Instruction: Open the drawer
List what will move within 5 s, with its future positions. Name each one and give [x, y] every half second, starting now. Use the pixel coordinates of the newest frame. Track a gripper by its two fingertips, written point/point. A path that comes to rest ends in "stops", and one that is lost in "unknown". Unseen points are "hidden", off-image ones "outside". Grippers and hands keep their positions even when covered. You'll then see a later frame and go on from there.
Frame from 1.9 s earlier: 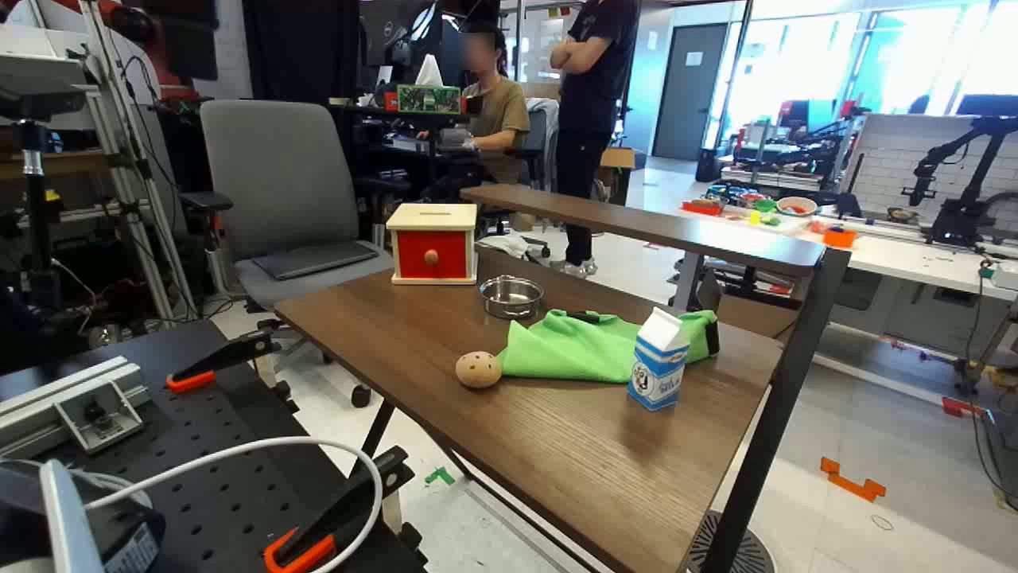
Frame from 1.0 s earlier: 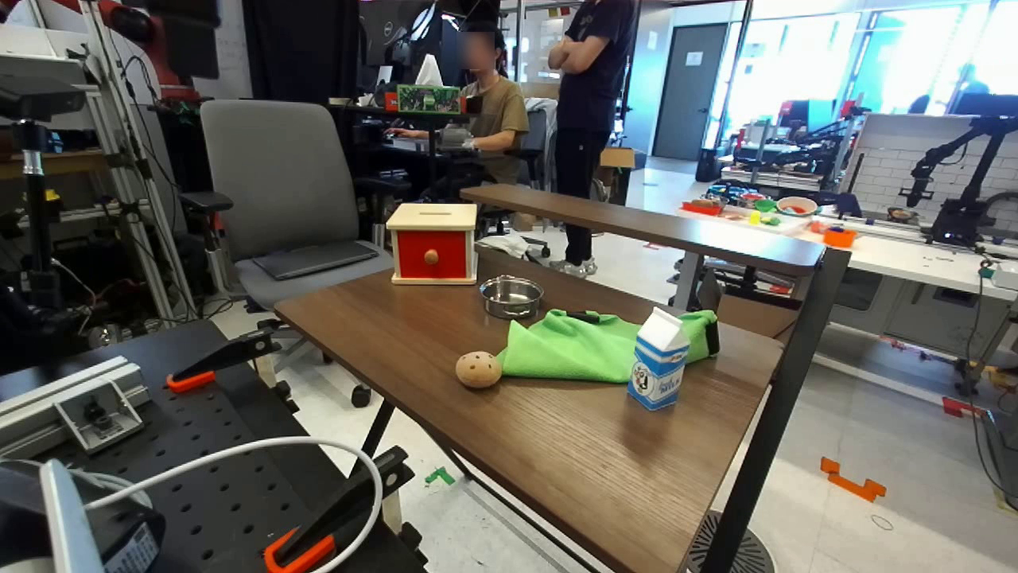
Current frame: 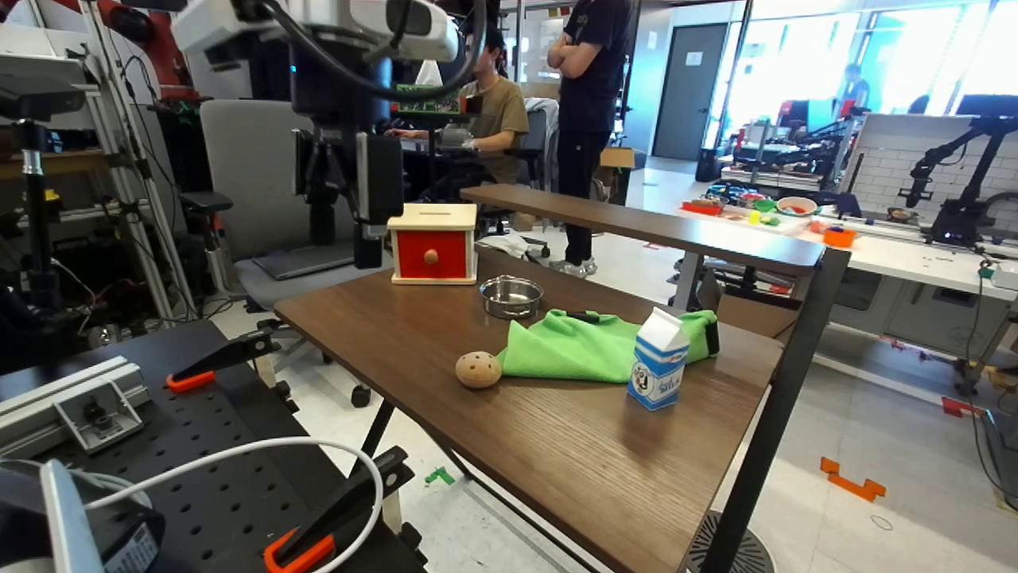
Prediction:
gripper: [366, 266]/[324, 246] [427, 256]/[385, 238] [430, 256]/[388, 238] [454, 268]/[411, 250] [449, 280]/[396, 265] [450, 266]/[393, 259] [450, 267]/[393, 260] [450, 267]/[393, 260] [449, 250]/[393, 248] [446, 248]/[392, 257] [464, 237]/[411, 251]

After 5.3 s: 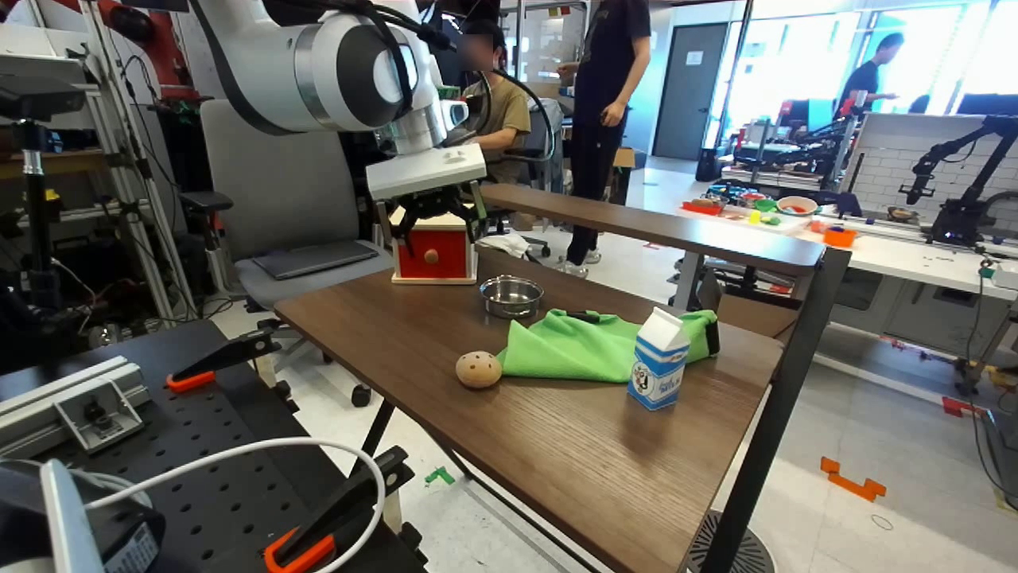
gripper: [469, 241]/[416, 254] [463, 257]/[409, 266] [447, 268]/[394, 271] [443, 270]/[392, 270] [443, 274]/[393, 271] [444, 266]/[395, 264] [438, 266]/[401, 265] [435, 268]/[426, 268] [444, 261]/[417, 263] [447, 257]/[414, 260] [439, 262]/[425, 263]

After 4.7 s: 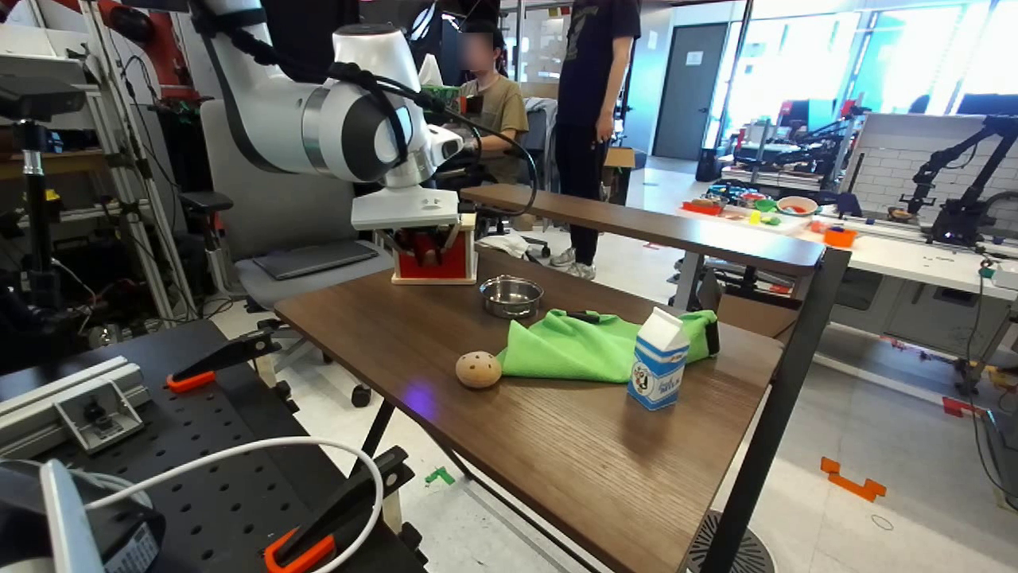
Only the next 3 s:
red drawer with wooden knob: [431, 251] [432, 252] [432, 257] [430, 267] stops
gripper: [440, 261]/[421, 262] [440, 262]/[425, 263] [438, 269]/[423, 270] [435, 284]/[419, 285] [422, 308]/[387, 312] [412, 294]/[349, 304] [396, 249]/[325, 253]

